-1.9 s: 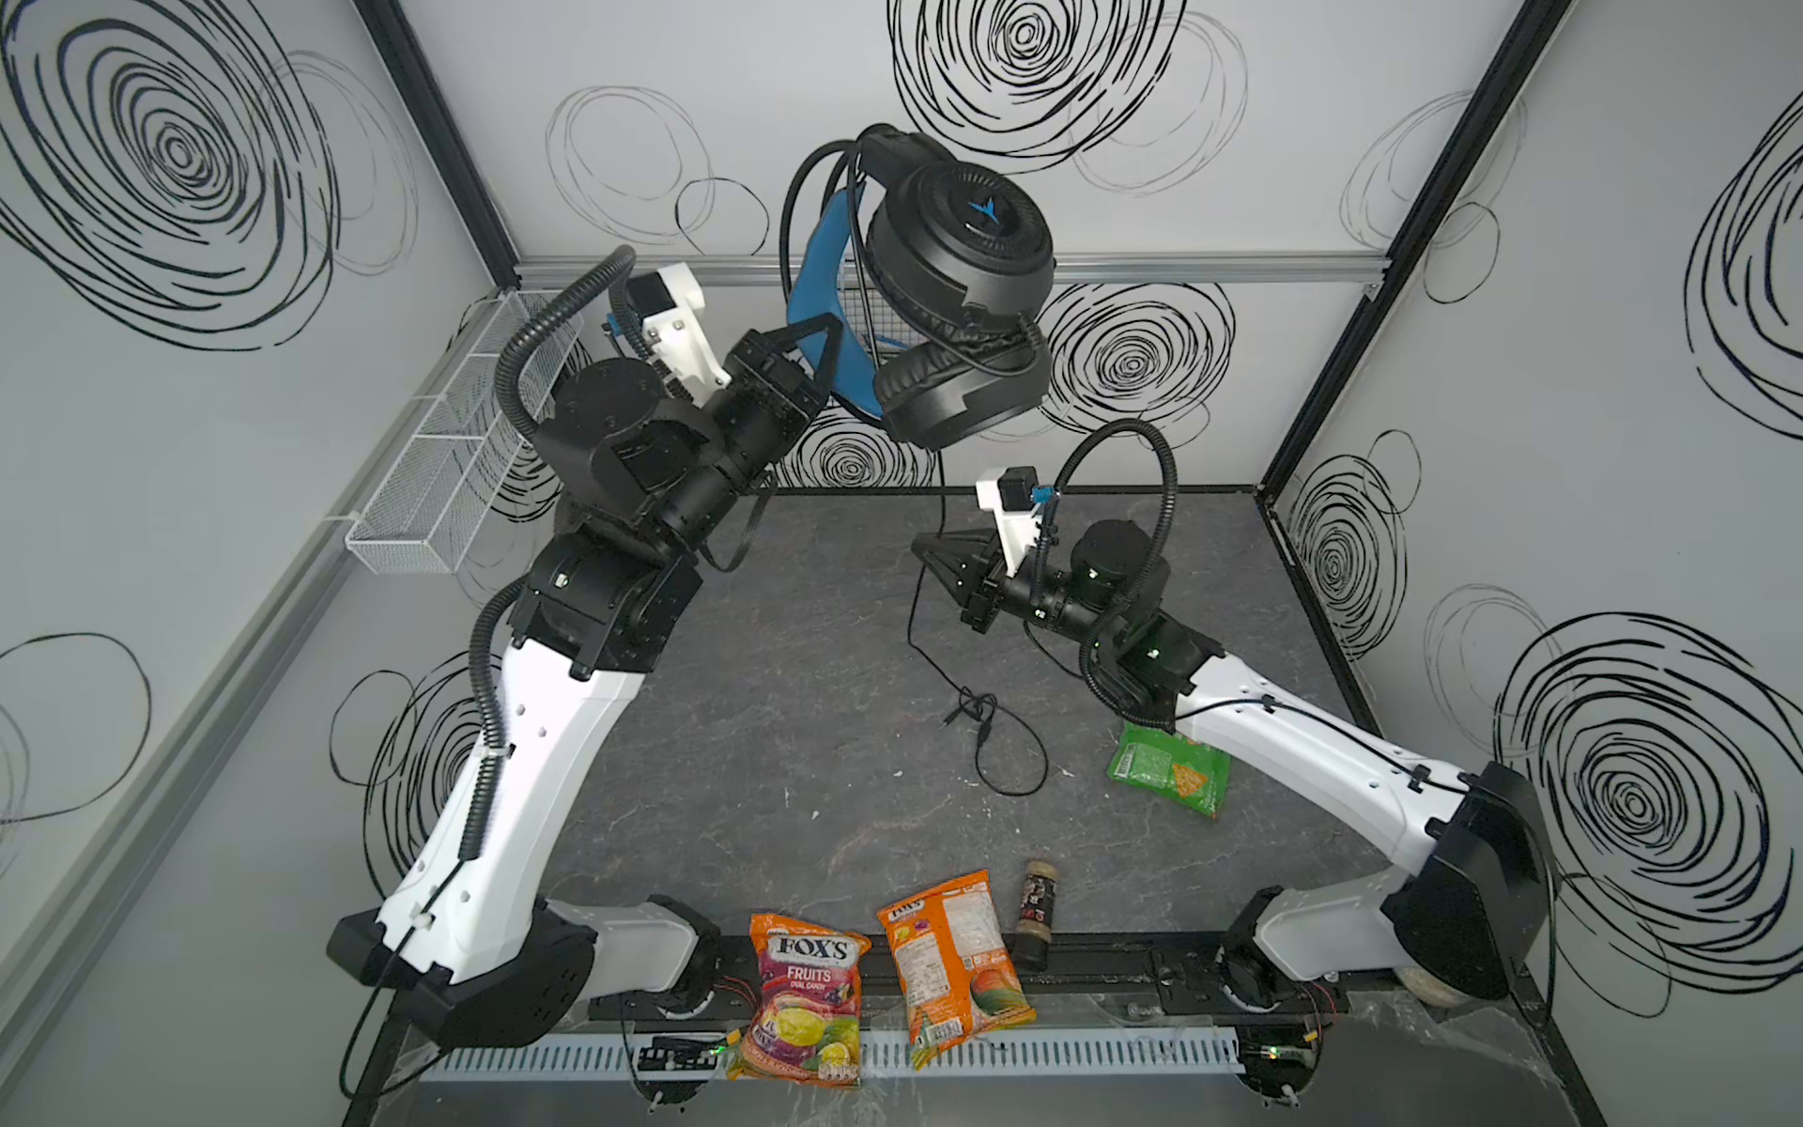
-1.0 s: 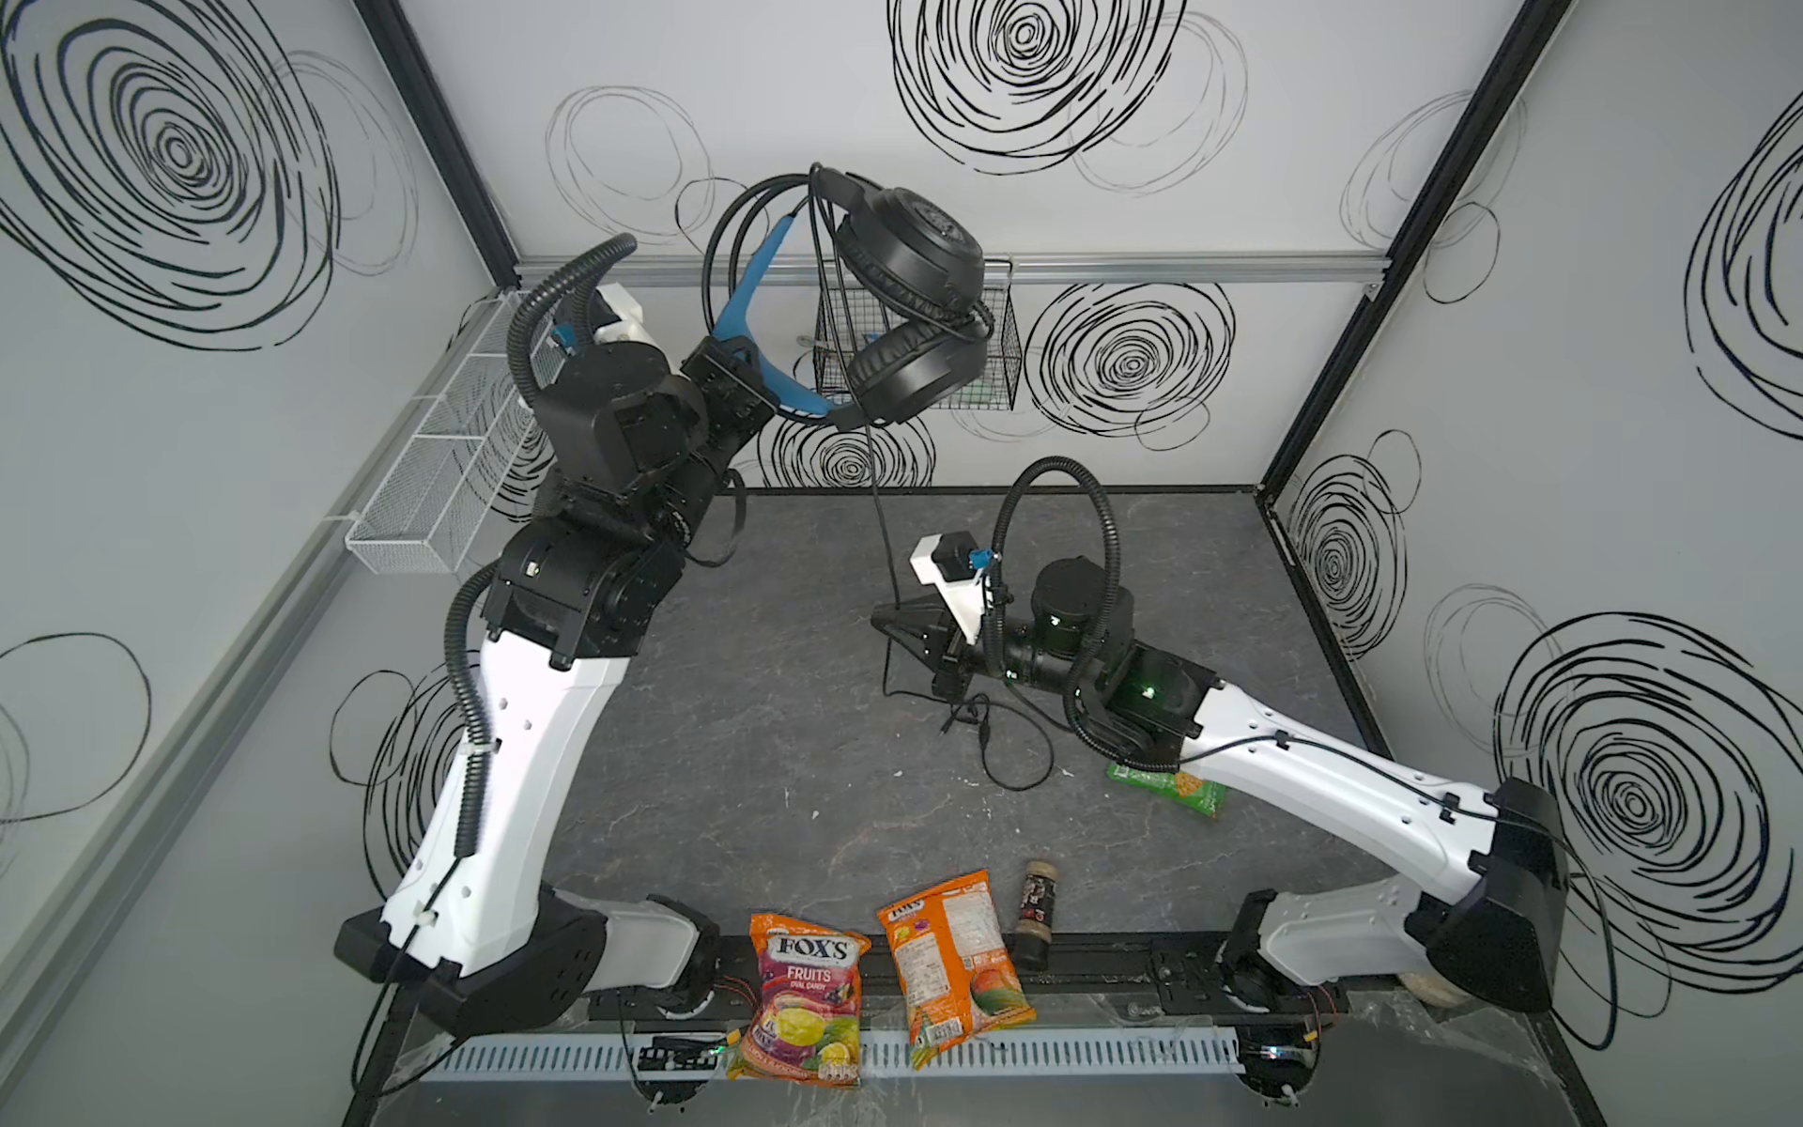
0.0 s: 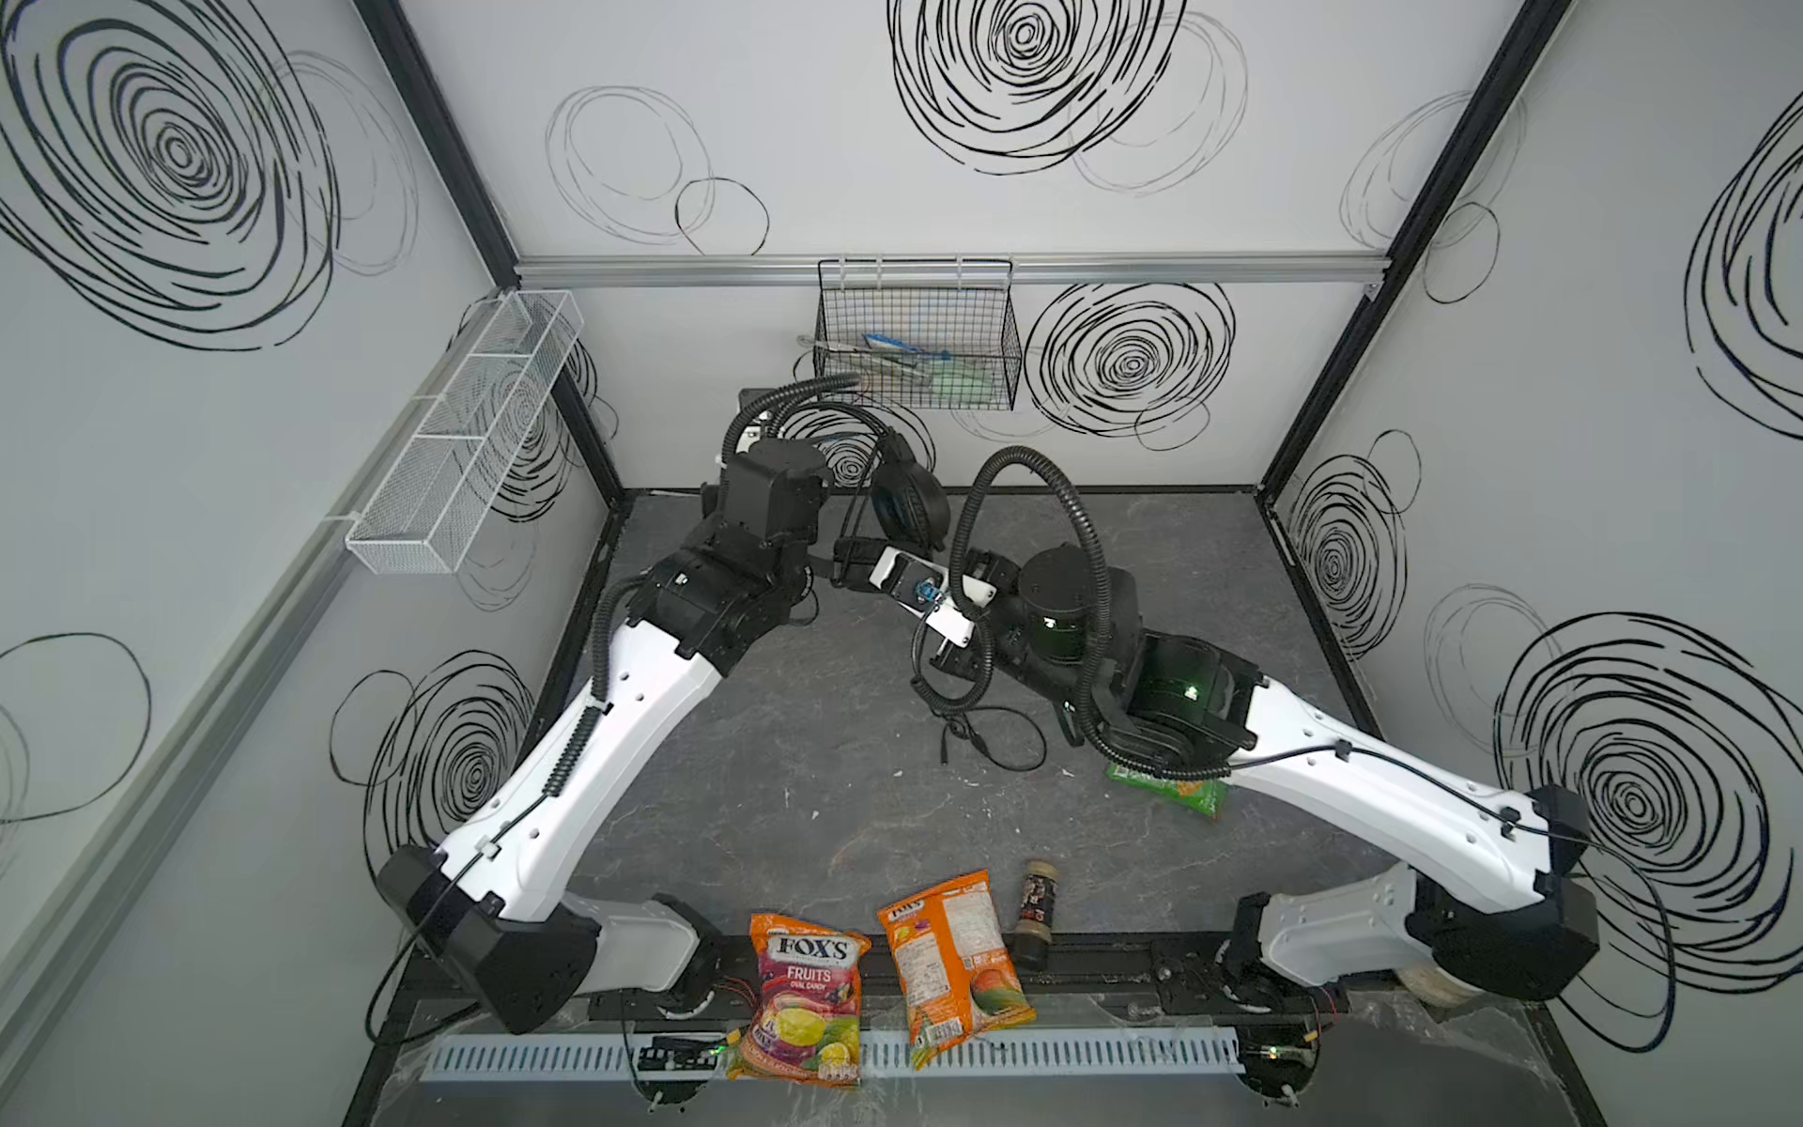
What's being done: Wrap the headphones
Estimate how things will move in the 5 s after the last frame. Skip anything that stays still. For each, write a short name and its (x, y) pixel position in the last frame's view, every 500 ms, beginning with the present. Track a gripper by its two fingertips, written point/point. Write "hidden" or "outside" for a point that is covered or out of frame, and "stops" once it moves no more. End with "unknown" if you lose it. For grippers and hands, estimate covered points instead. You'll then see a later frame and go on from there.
black and blue wired headphones: (873, 485) (906, 560) (914, 590) (907, 597) (910, 645) (933, 627) (952, 563) (978, 481) (997, 453) (985, 432) (964, 413)
robot's left gripper: (750, 470)/(755, 470) (782, 486)/(787, 487) (823, 503)/(828, 505) (807, 519)/(811, 521) (815, 545)/(819, 547) (832, 529)/(837, 531) (838, 481)/(842, 482) (868, 428)/(872, 427) (876, 409)/(879, 408) (866, 408)/(868, 407) (851, 395)/(852, 393)
robot's right gripper: (903, 576)/(904, 574) (946, 517)/(947, 515) (960, 501)/(961, 500) (961, 506)/(966, 497) (1035, 469)/(1044, 461) (1066, 460)/(1073, 455) (1038, 482)/(1040, 481) (991, 495)/(993, 493) (967, 500)/(980, 489) stops

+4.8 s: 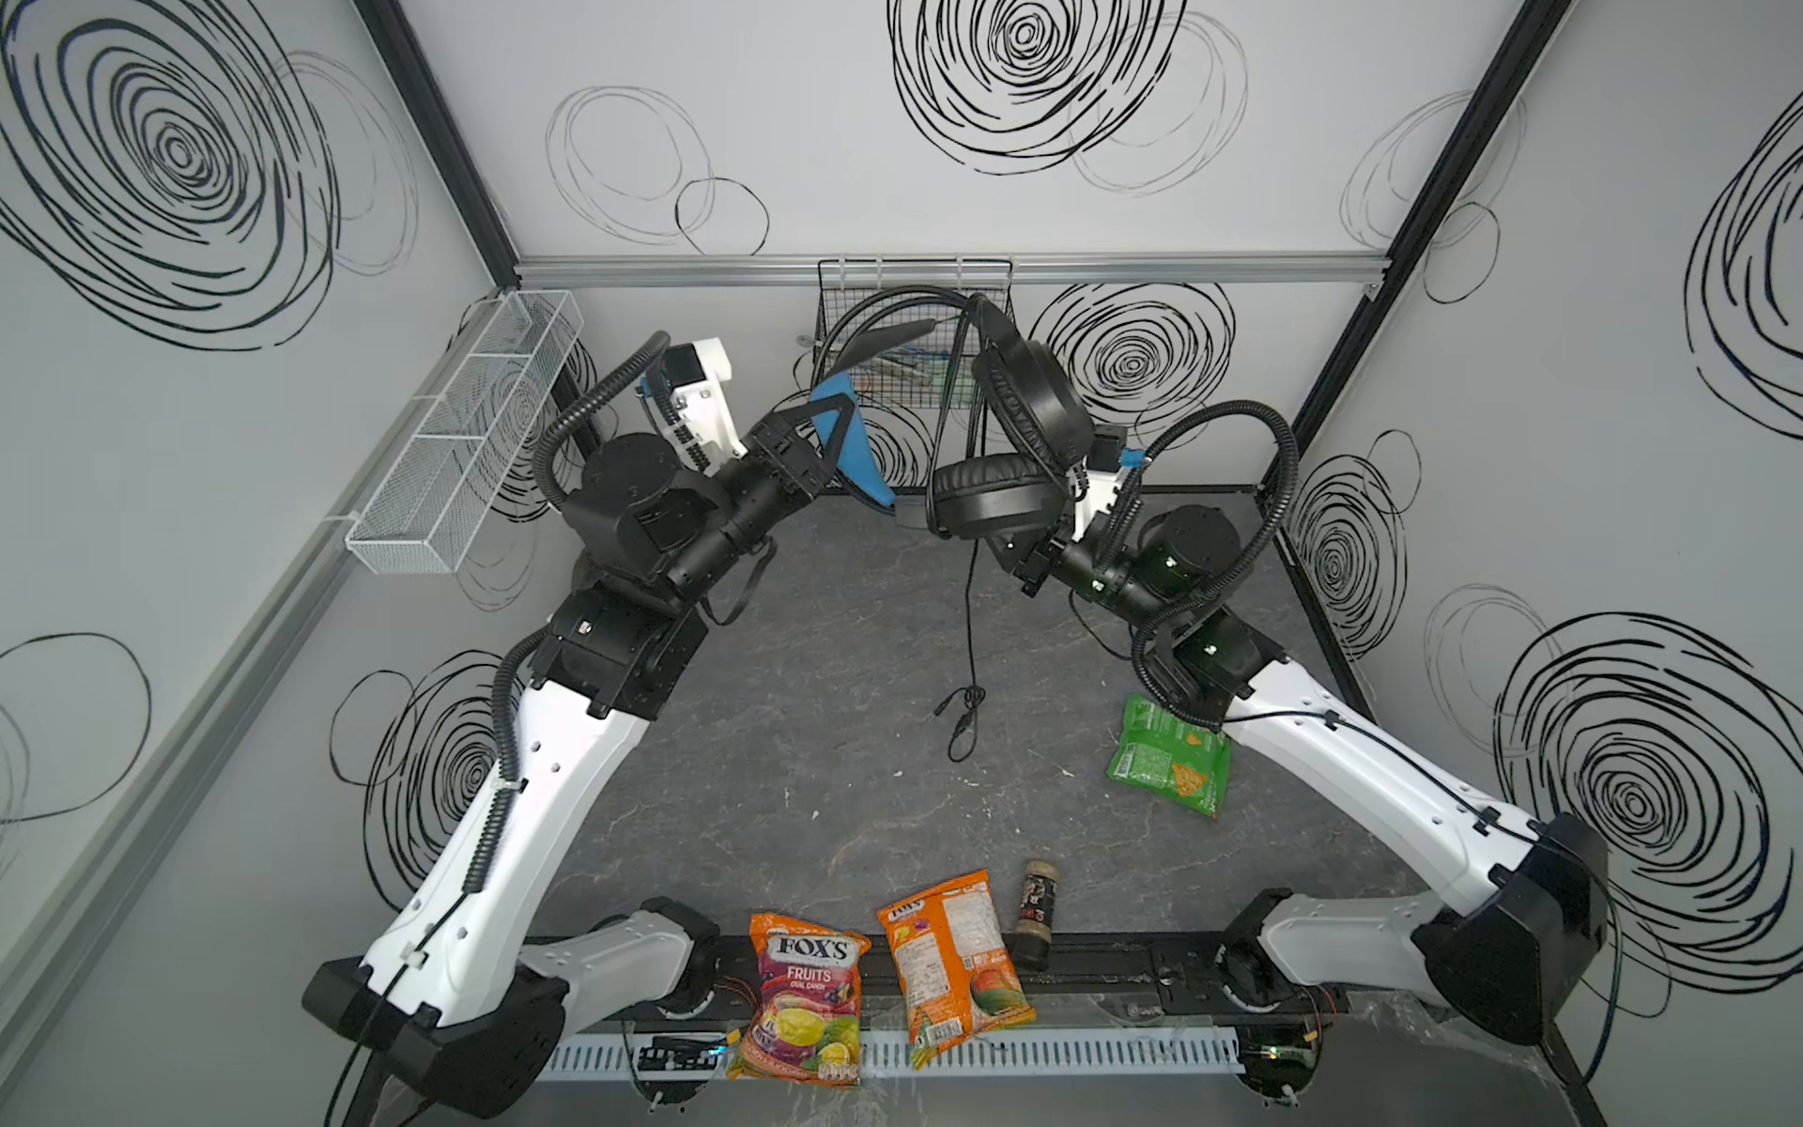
black and blue wired headphones: (964, 420) (964, 402) (964, 397) (934, 401) (905, 404) (885, 429) (916, 515) (904, 544) (919, 552) (938, 558) (924, 610)
robot's left gripper: (847, 403)/(849, 401) (850, 385)/(851, 383) (850, 383)/(851, 381) (840, 375)/(841, 372) (800, 411)/(802, 408) (778, 429)/(782, 427) (818, 470)/(823, 470) (837, 475)/(841, 476) (856, 465)/(860, 467) (873, 464)/(877, 467) (870, 522)/(874, 525)
robot's right gripper: (962, 497)/(974, 485) (961, 497)/(979, 478) (948, 509)/(976, 487) (931, 538)/(939, 530) (892, 596)/(895, 591) (897, 622)/(898, 621) (917, 630)/(918, 629) (941, 609)/(942, 608) (956, 587)/(957, 586) (966, 600)/(967, 598) (958, 650)/(958, 647)

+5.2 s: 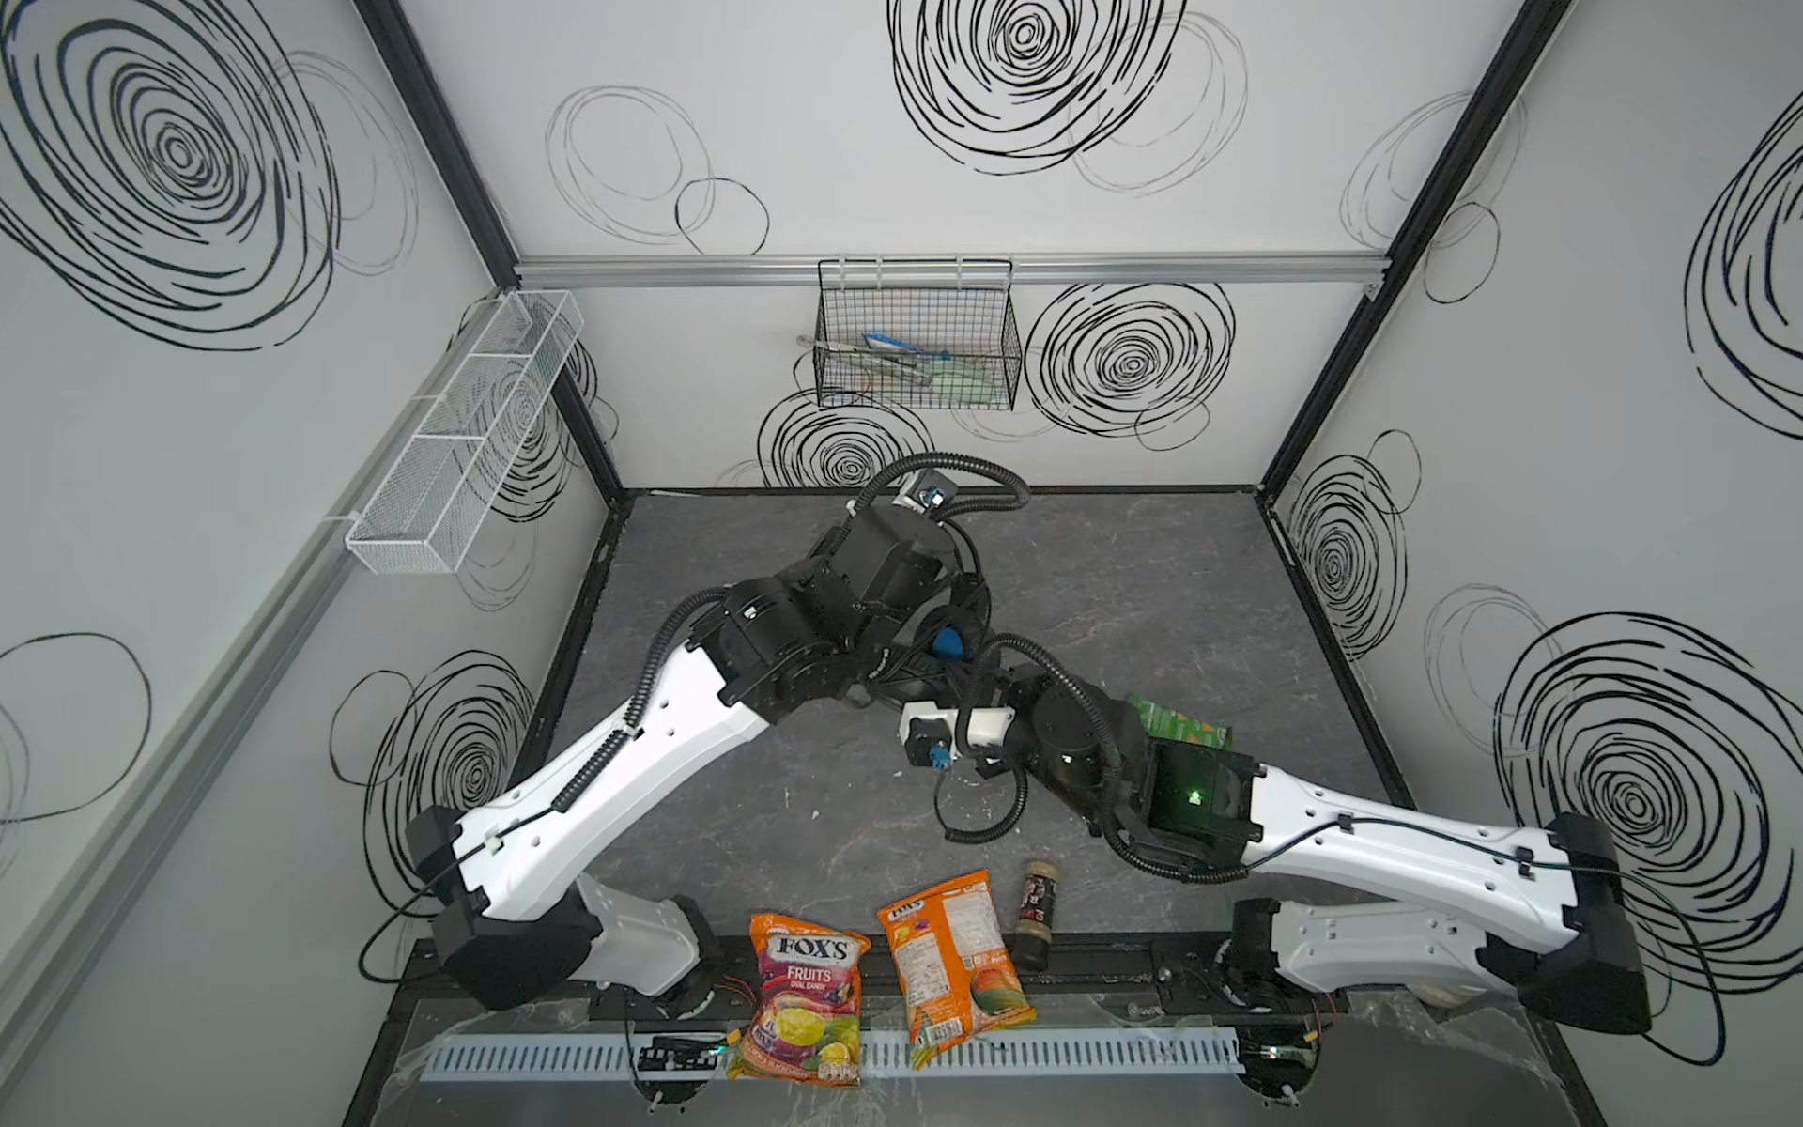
black and blue wired headphones: (918, 631) (901, 668) (916, 687) (932, 674) (944, 651) (956, 620) (965, 578) (968, 539) (948, 517) (989, 515) (1041, 485)
robot's left gripper: (868, 538)/(871, 541) (850, 574)/(854, 576) (869, 594)/(872, 596) (863, 589)/(867, 591) (877, 570)/(881, 572) (884, 552)/(888, 553) (887, 512)/(890, 512) (876, 464)/(879, 463) (856, 435)/(858, 433) (892, 426)/(893, 424) (944, 404)/(944, 402)
robot's right gripper: (953, 668)/(953, 666) (953, 682)/(955, 667) (963, 648)/(967, 637) (1010, 597)/(1021, 583) (1031, 590)/(1043, 578) (1014, 582)/(1026, 571) (1015, 578)/(1027, 568) (1033, 570)/(1038, 565) (1034, 593)/(1039, 589) (1025, 557)/(1031, 552) (993, 537)/(1004, 527)

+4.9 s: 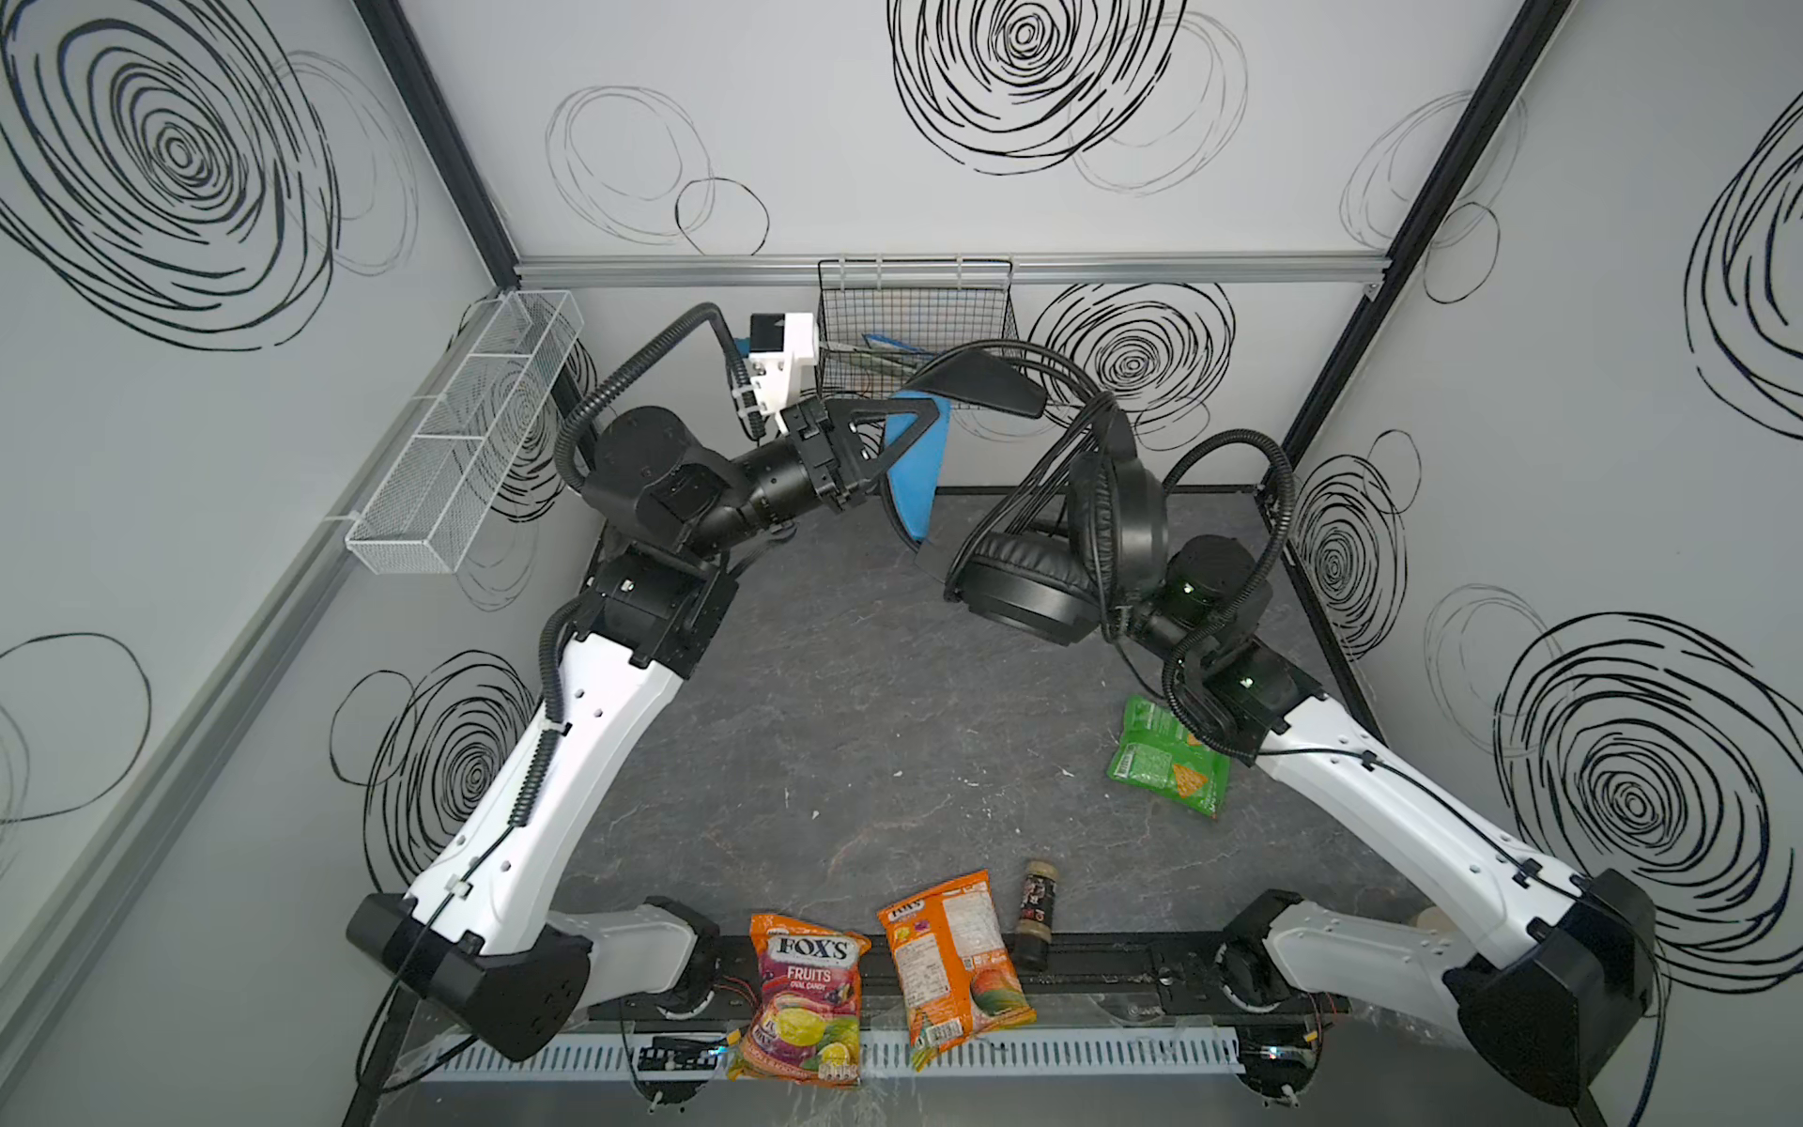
black and blue wired headphones: (1037, 499) (1052, 447) (1043, 414) (1014, 398) (988, 383) (962, 368) (924, 403) (904, 489) (912, 569) (920, 624) (927, 653)
robot's left gripper: (935, 410)/(935, 409) (940, 383)/(939, 381) (930, 352)/(929, 350) (888, 347)/(886, 345) (864, 342)/(861, 340) (855, 340)/(852, 338) (803, 369)/(803, 366) (806, 453)/(809, 451) (837, 508)/(840, 507) (864, 558)/(867, 558) (873, 589)/(877, 589)
robot's right gripper: (1006, 534)/(1017, 525) (961, 558)/(974, 543) (964, 551)/(970, 543) (965, 550)/(972, 541) (944, 548)/(953, 537) (928, 580)/(929, 578) (902, 618)/(903, 616) (864, 640)/(866, 637) (877, 619)/(878, 616) (902, 635)/(903, 632) (917, 650)/(920, 631)

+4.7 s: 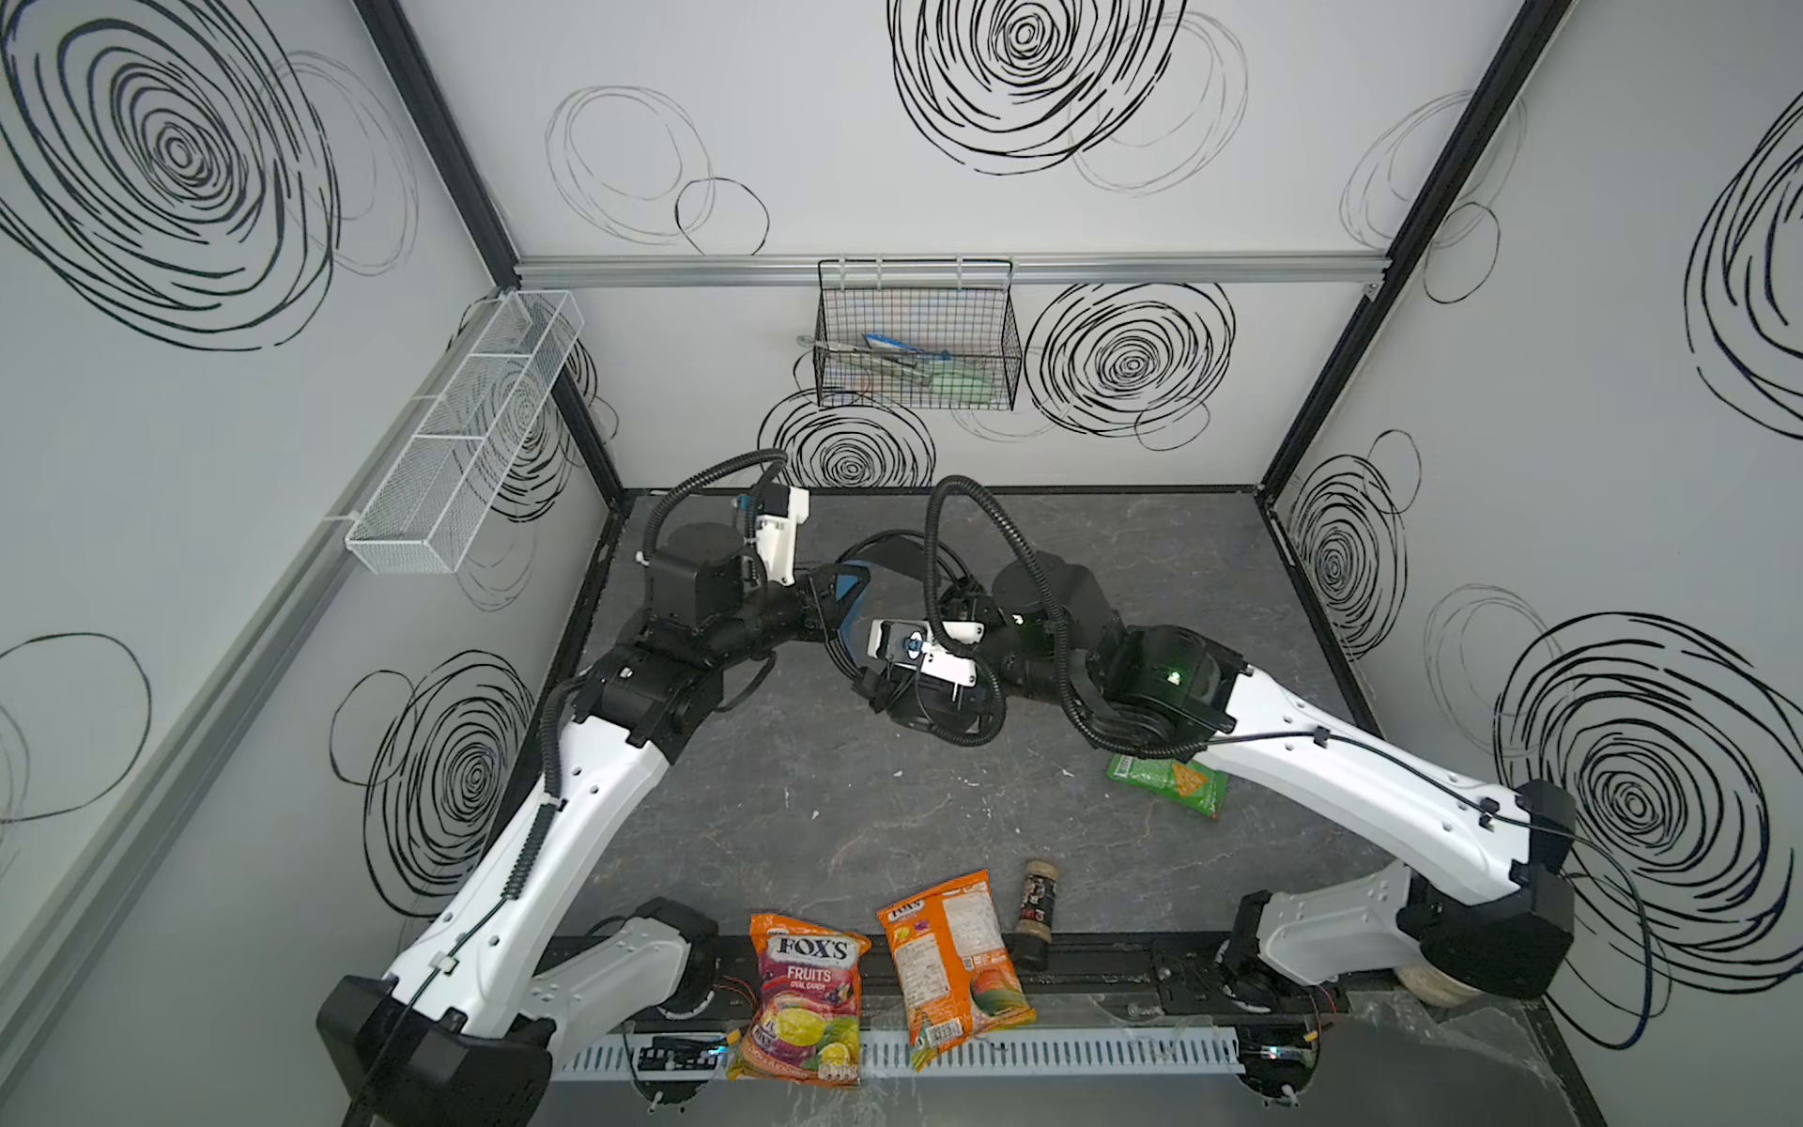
black and blue wired headphones: (924, 645) (930, 659) (937, 673) (936, 669) (926, 684) (926, 685) (925, 679) (921, 668) (907, 642) (900, 628) (899, 623)
robot's left gripper: (865, 575)/(869, 575) (881, 597)/(884, 597) (890, 611)/(893, 611) (882, 607)/(885, 607) (872, 629)/(875, 628) (871, 623)/(873, 622) (869, 622)/(871, 620) (866, 616)/(868, 615) (849, 594)/(851, 592) stops
robot's right gripper: (910, 643)/(911, 634) (915, 655)/(921, 628) (915, 651)/(925, 614) (922, 653)/(940, 599) (941, 636)/(977, 563) (952, 627)/(988, 556) (953, 624)/(993, 556) (952, 642)/(992, 574) (990, 579)/(1047, 525) (1013, 499)/(1084, 471) (1043, 498)/(1116, 482)

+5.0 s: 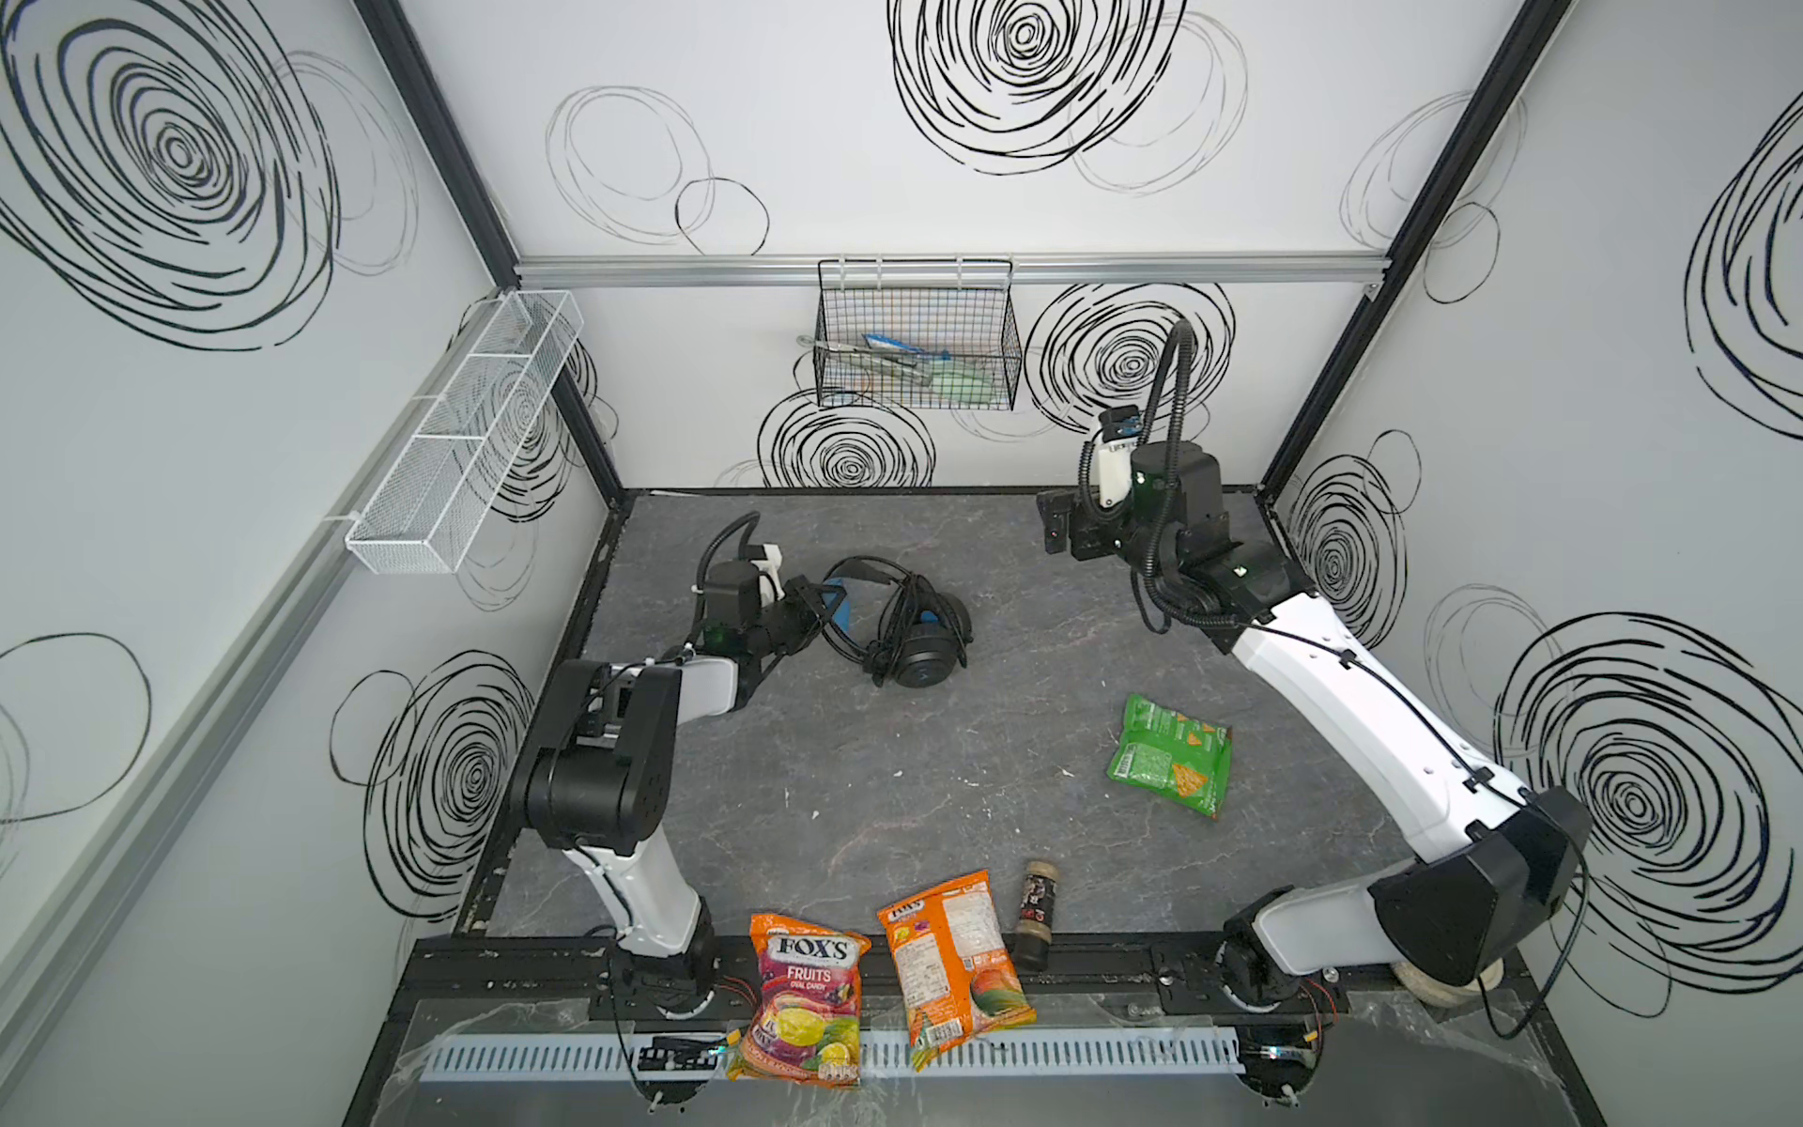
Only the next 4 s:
black and blue wired headphones: (899, 623) (894, 601) (890, 579) (883, 566) stops
robot's left gripper: (843, 594)/(844, 592) (828, 616)/(836, 609) (837, 593)/(838, 591) (828, 562)/(840, 551) (798, 567)/(838, 536) (744, 591)/(799, 571) (678, 631)/(745, 613) (669, 659)/(736, 642) (697, 641)/(765, 637)
robot's right gripper: (1043, 498)/(1116, 482) (1067, 478)/(1141, 470) (1078, 462)/(1154, 456) (1082, 478)/(1158, 472) (1101, 505)/(1176, 507) (1221, 558)/(1286, 594) (1206, 614)/(1269, 643) (1196, 629)/(1260, 649) (1176, 644)/(1241, 655)

